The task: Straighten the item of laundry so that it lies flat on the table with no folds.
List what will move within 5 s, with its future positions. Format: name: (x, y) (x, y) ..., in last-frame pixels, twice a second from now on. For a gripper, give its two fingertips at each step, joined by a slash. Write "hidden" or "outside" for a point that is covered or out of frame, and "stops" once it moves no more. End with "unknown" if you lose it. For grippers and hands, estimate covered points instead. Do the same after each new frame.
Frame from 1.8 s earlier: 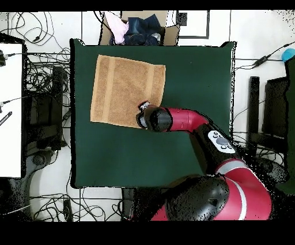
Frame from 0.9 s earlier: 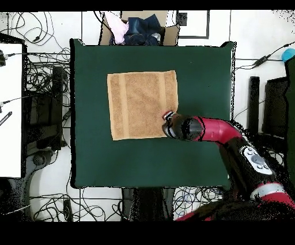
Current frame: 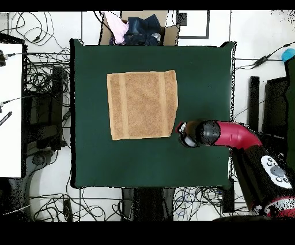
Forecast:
gripper: (178, 130)/(185, 135) (161, 124)/(168, 128) (157, 124)/(164, 127) (157, 124)/(164, 128) (158, 127)/(165, 131) (156, 132)/(163, 136) (156, 133)/(163, 137) (156, 133)/(163, 137) (160, 135)/(160, 135) stops

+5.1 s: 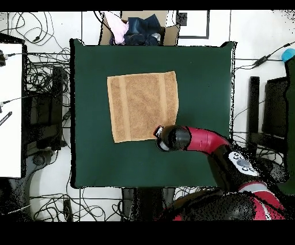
gripper: (161, 136)/(161, 136) (161, 138)/(161, 138) (157, 139)/(157, 139) (156, 138)/(156, 138) (154, 139)/(154, 139) (149, 138)/(149, 138) (151, 130)/(151, 130) (147, 121)/(148, 121) (141, 118)/(149, 123) (140, 118)/(148, 122) (147, 115)/(155, 120)

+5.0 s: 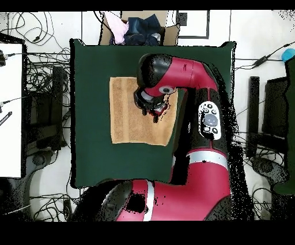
gripper: (147, 115)/(156, 120) (151, 111)/(160, 116) (154, 105)/(163, 111) (164, 89)/(172, 95) (164, 91)/(172, 95) (160, 96)/(168, 100) (161, 97)/(168, 101) (170, 102)/(178, 106) (175, 100)/(182, 104) (175, 100)/(182, 104) (178, 99)/(178, 99)

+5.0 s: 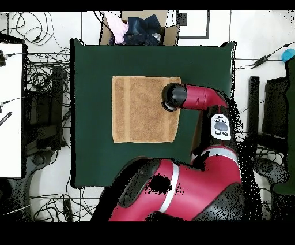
tan towel: (146, 110) (152, 106) (154, 105) (156, 104) (156, 105) (156, 105) (154, 106) (153, 106) (152, 106) (152, 106) (156, 106)
gripper: (178, 99)/(178, 99) (183, 94)/(189, 99) (185, 92)/(192, 96) (187, 91)/(188, 91) (188, 92)/(188, 92) (189, 94)/(189, 94) (180, 99)/(180, 99) (169, 99)/(176, 101) (167, 101)/(175, 104) (165, 103)/(173, 107) (166, 105)/(174, 109)

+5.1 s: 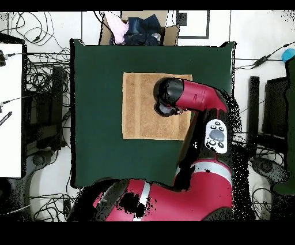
gripper: (167, 107)/(175, 111) (174, 110)/(182, 115) (176, 99)/(184, 104) (172, 102)/(180, 107) (168, 111)/(175, 115) (167, 115)/(174, 119) (171, 118)/(171, 118) (171, 117)/(171, 117) (180, 120)/(180, 120) (189, 130)/(189, 130) (191, 140)/(191, 140)

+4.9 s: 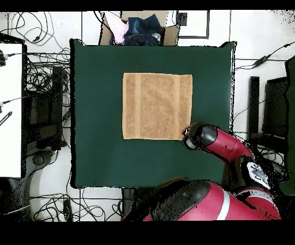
gripper: (191, 138)/(191, 138) (191, 141)/(191, 141) (191, 141)/(191, 141) (190, 141)/(190, 141) (184, 141)/(184, 141) (177, 143)/(177, 143) (177, 140)/(177, 140) (175, 140)/(175, 140) (174, 137)/(174, 137) stops

